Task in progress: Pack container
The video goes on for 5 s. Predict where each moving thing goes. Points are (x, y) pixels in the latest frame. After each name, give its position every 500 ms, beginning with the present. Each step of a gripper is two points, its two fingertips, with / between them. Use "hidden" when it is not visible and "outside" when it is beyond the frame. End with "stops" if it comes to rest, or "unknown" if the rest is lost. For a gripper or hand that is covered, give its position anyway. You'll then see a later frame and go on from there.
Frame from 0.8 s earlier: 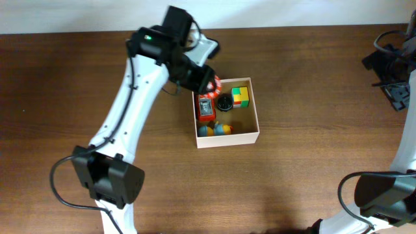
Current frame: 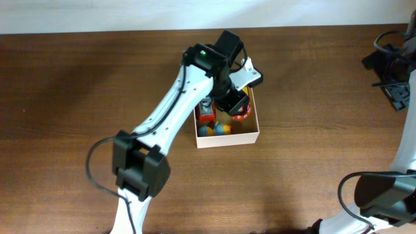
red many-sided die: (240, 109) (237, 118) (233, 117) (235, 114) stops
robot's left gripper: (236, 105)/(244, 113) (232, 105)/(246, 119) (229, 102)/(247, 120) (170, 60)/(200, 68) (114, 68)/(147, 62) (111, 77)/(144, 72) (86, 21)/(123, 12) (84, 31)/(122, 22) (100, 95)/(134, 90) (100, 133)/(134, 128) (104, 146)/(138, 142)

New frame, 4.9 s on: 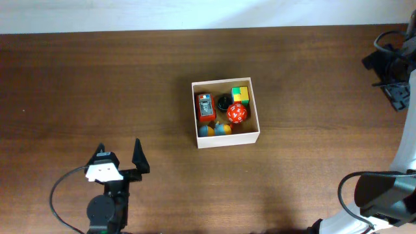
robot's left gripper: (103, 144)/(136, 140) (106, 148)/(141, 147) stops
robot's right gripper: (370, 69)/(391, 100) (370, 69)/(391, 100) (370, 69)/(391, 100) (370, 69)/(391, 100) (365, 59)/(390, 92) (320, 85)/(352, 107) (312, 120)/(347, 124) (298, 137)/(330, 139) (291, 142)/(323, 142) stops

